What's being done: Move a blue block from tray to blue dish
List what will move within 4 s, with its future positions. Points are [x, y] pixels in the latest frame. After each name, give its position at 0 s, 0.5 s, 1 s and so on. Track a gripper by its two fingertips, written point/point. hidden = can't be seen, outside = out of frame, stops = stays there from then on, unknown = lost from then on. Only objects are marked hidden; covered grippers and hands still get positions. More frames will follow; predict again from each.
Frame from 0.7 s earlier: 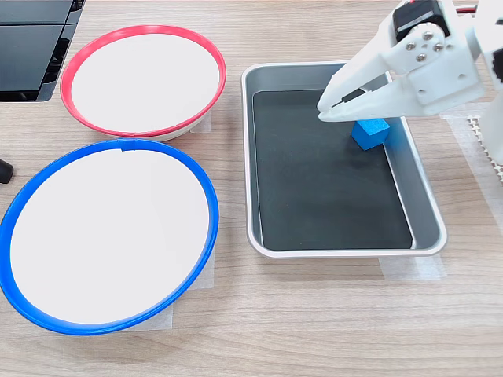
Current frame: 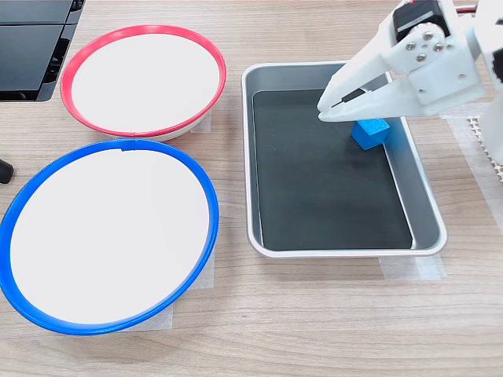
blue block: [370, 131] [370, 131] [370, 131] [370, 131] [369, 132] [281, 119] [159, 166] [107, 258] [108, 258]
white robot gripper: [319, 108]/[320, 117] [340, 103]/[353, 105] [361, 98]/[387, 93] [354, 123]/[390, 104] [352, 142]/[381, 119] [265, 123]/[299, 115] [136, 102]/[193, 110] [169, 84]/[214, 98] [302, 63]/[302, 74]

